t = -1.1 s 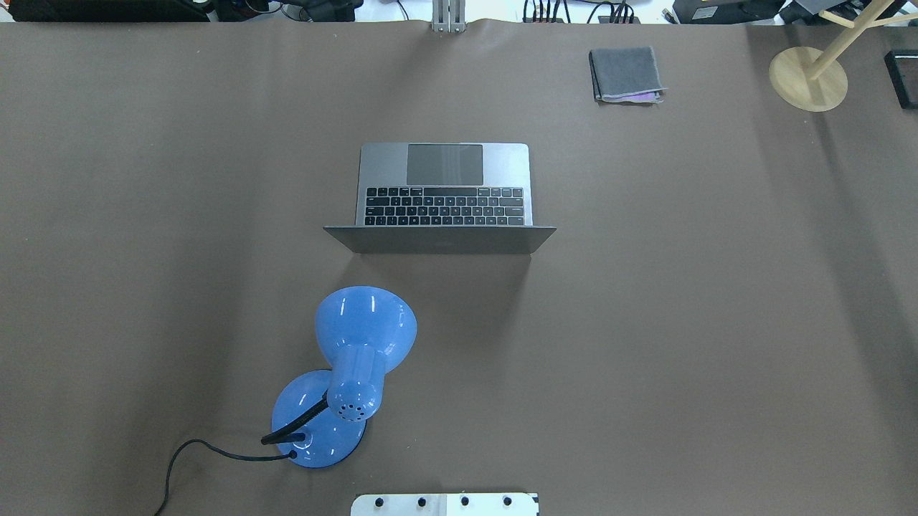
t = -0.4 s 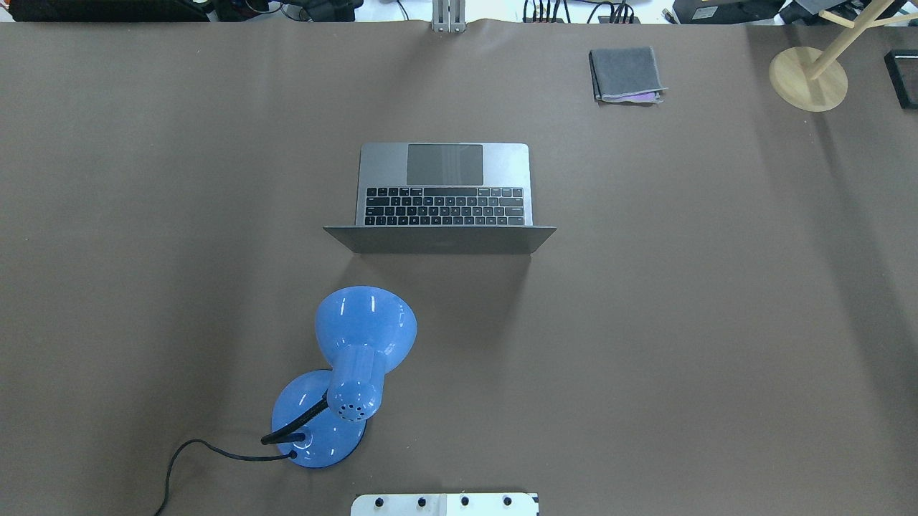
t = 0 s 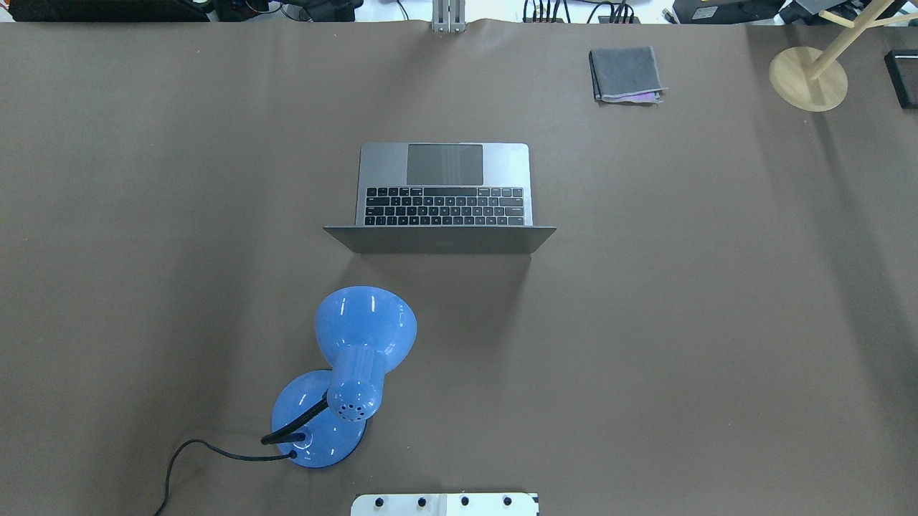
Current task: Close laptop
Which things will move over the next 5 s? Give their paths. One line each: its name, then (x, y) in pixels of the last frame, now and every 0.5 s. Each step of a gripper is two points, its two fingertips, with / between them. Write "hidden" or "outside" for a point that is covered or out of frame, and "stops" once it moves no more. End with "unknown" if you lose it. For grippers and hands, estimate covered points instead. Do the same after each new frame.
robot's left gripper: outside outside outside (1, 237)/(33, 232) (212, 276)/(212, 276) (302, 284)/(302, 284) (336, 274)/(336, 274) (354, 256)/(354, 256) (364, 222)/(364, 222) (370, 171)/(370, 171) (378, 151)/(378, 151)
robot's right gripper: outside outside outside (798, 226)/(814, 226) (637, 270)/(637, 270) (561, 284)/(561, 284) (544, 261)/(544, 261) (540, 240)/(540, 240) (536, 200)/(536, 200) (518, 155)/(518, 155) (506, 140)/(506, 140)

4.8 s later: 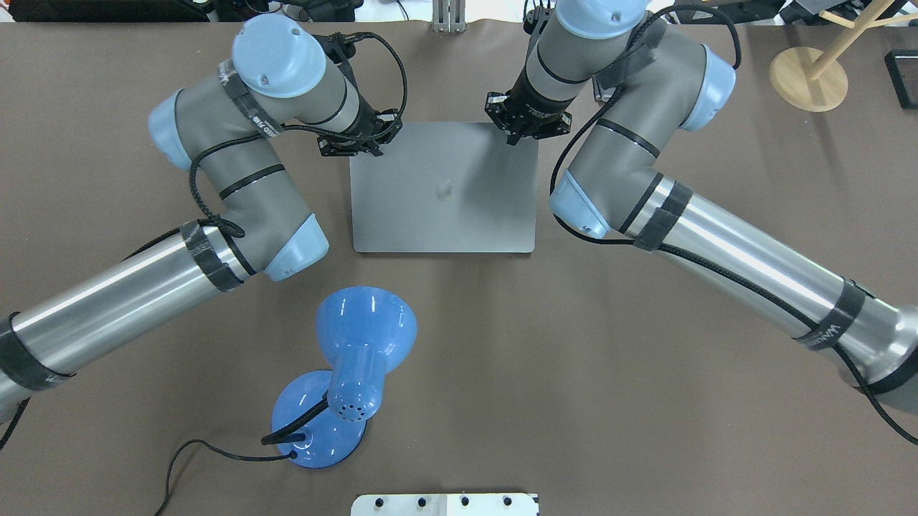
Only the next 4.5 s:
robot's left gripper: (378, 151)/(378, 151) (379, 155)/(379, 155) (348, 152)/(348, 152) (155, 160)/(155, 160) outside outside outside outside outside outside
robot's right gripper: (510, 142)/(510, 142) (504, 141)/(504, 141) (554, 126)/(554, 126) (724, 132)/(724, 132) (915, 184)/(915, 184) outside outside outside stops

